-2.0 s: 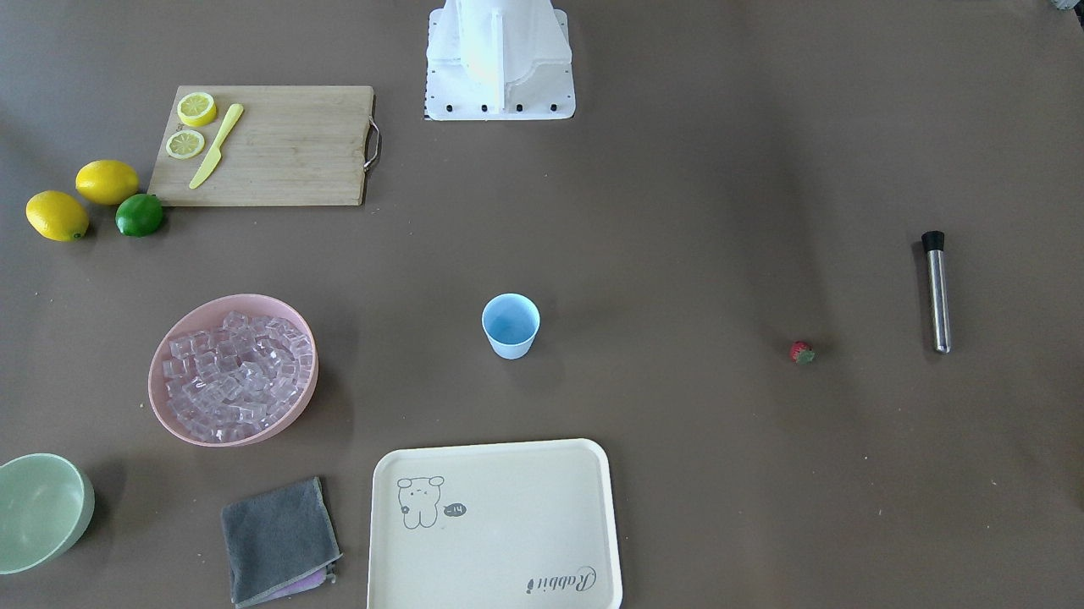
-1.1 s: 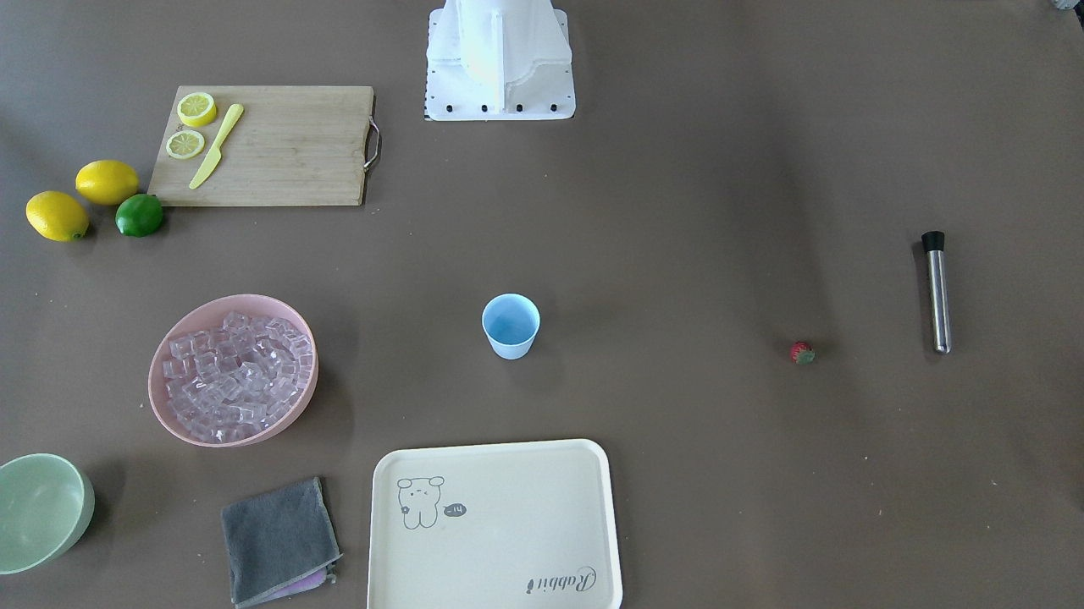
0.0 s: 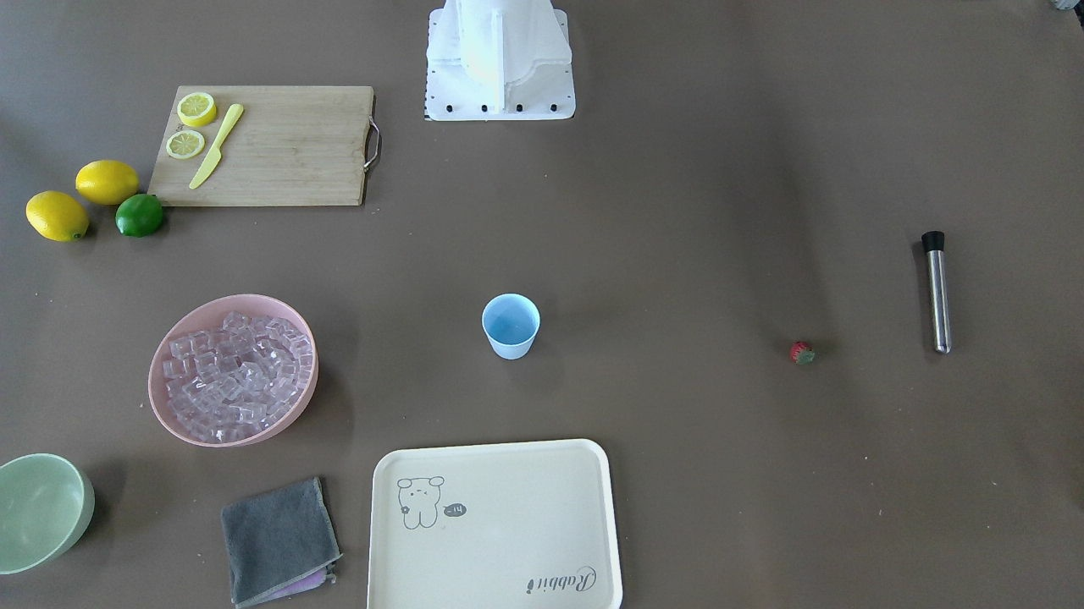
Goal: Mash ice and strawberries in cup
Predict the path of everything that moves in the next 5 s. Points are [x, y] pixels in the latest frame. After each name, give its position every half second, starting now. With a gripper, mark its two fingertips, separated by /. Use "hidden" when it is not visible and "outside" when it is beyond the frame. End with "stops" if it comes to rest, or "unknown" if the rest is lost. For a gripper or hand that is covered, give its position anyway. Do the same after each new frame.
robot's right gripper: outside outside outside outside outside [100, 282]/[9, 312] [226, 291]/[145, 313] [256, 326]/[182, 350] [264, 349]/[191, 372] [263, 363]/[210, 380] [253, 364]/[205, 380]

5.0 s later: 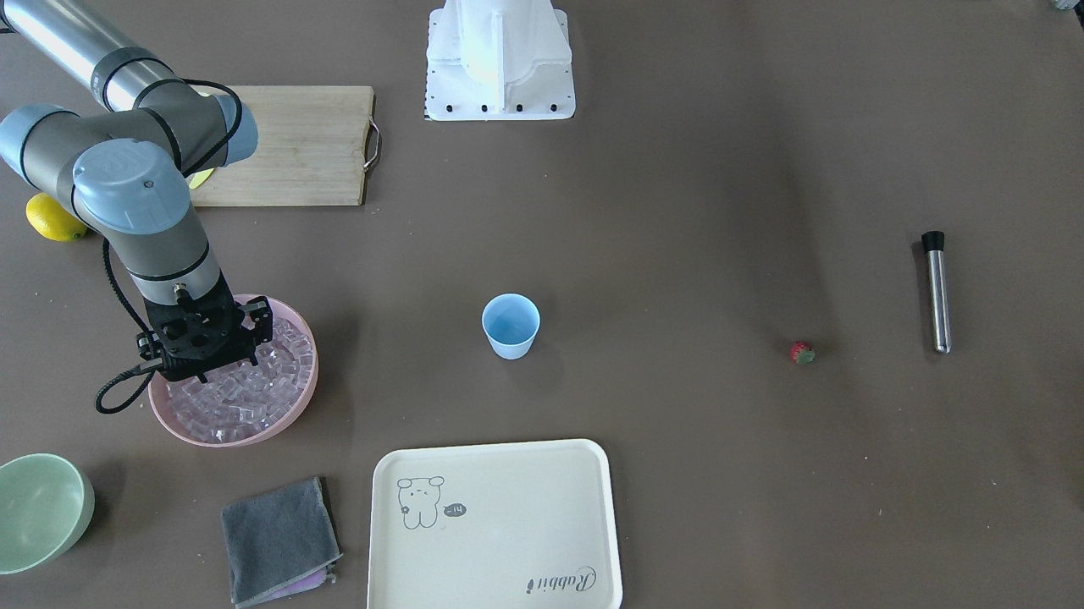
clear ice cube: hidden hidden [242, 369] [279, 369] [379, 346] [479, 323] [521, 319] [517, 329] [512, 340] stops
robot's right gripper: [253, 364]/[205, 380] [242, 369]/[218, 378] [241, 370]/[222, 377] [293, 371]/[271, 377] [419, 333]/[399, 338] [529, 325]/[510, 330] [530, 331]/[503, 338] [468, 337]/[399, 354] [328, 352]/[253, 367] [305, 348]/[237, 362] [304, 367]/[242, 380]

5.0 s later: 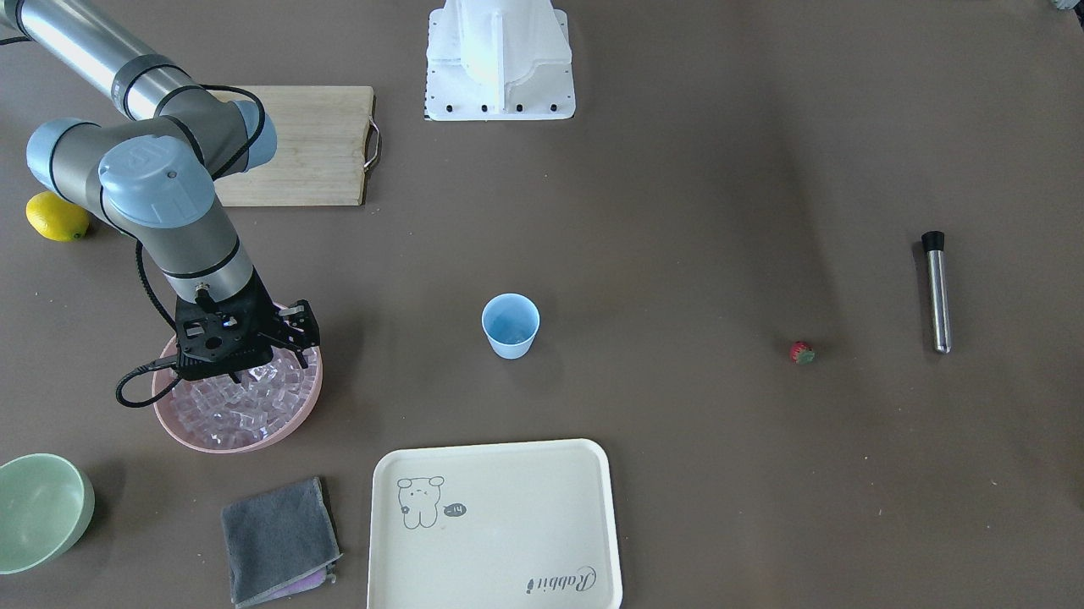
robot's right gripper: [304, 367]/[242, 381] [299, 373]/[249, 384] [281, 375]/[243, 383] [273, 376]/[246, 382] [262, 373]/[261, 373] [267, 361]/[264, 362] [295, 355]/[257, 364] [298, 356]/[226, 373] [291, 365]/[222, 380] [290, 370]/[234, 383] [273, 377]/[253, 381]

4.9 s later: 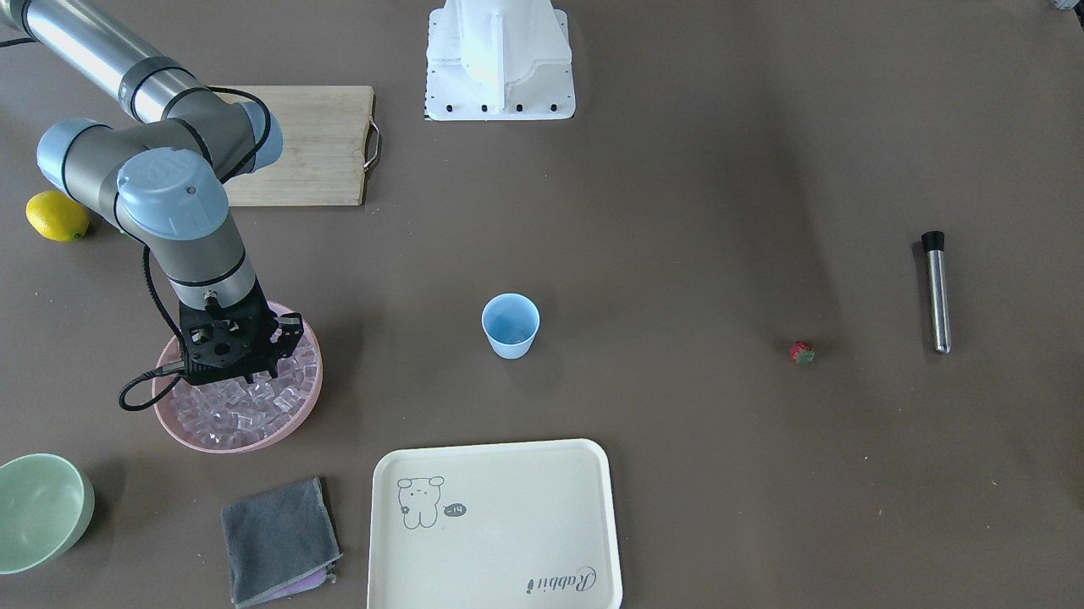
clear ice cube: [259, 376] [258, 375] [258, 374] [257, 374] [257, 374] [257, 374] [257, 374] [259, 375] [260, 376] [262, 377] [326, 359]

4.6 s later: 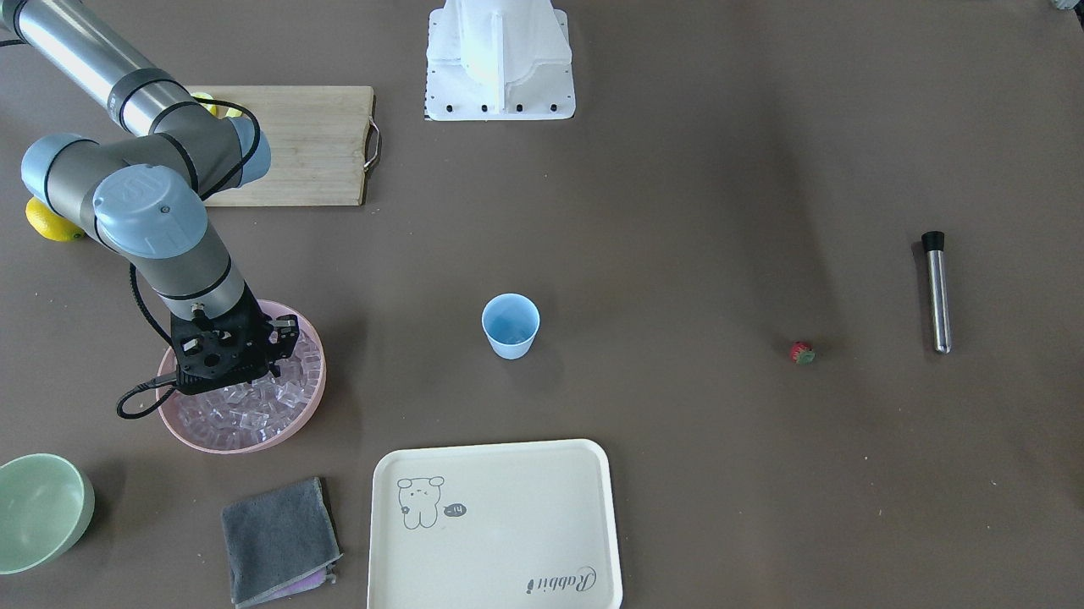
clear ice cube: [263, 377] [348, 352] [433, 328] [497, 314] [507, 330] stops
robot's right gripper: [275, 375]/[254, 381] [291, 369]/[269, 376] [423, 342]/[401, 347] [519, 309]/[498, 313] [522, 308]/[499, 313] [528, 300]/[463, 315] [421, 326]/[351, 344] [315, 331]/[249, 347] [293, 330]/[234, 343] [291, 336]/[242, 347] [279, 344]/[243, 353]

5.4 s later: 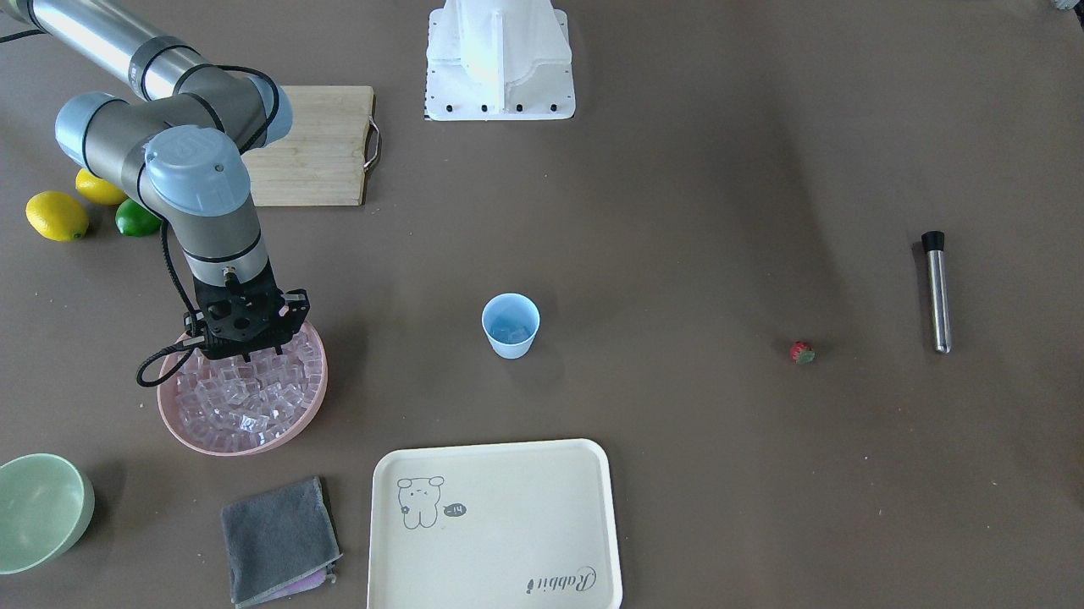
robot's right gripper: [278, 353]/[249, 360] [278, 356]/[250, 362] [269, 358]/[260, 360] [259, 363]/[258, 364] [275, 362]/[220, 375] [269, 367]/[196, 382] [256, 376]/[198, 388] [252, 380]/[201, 392] [249, 382]/[208, 392] stops

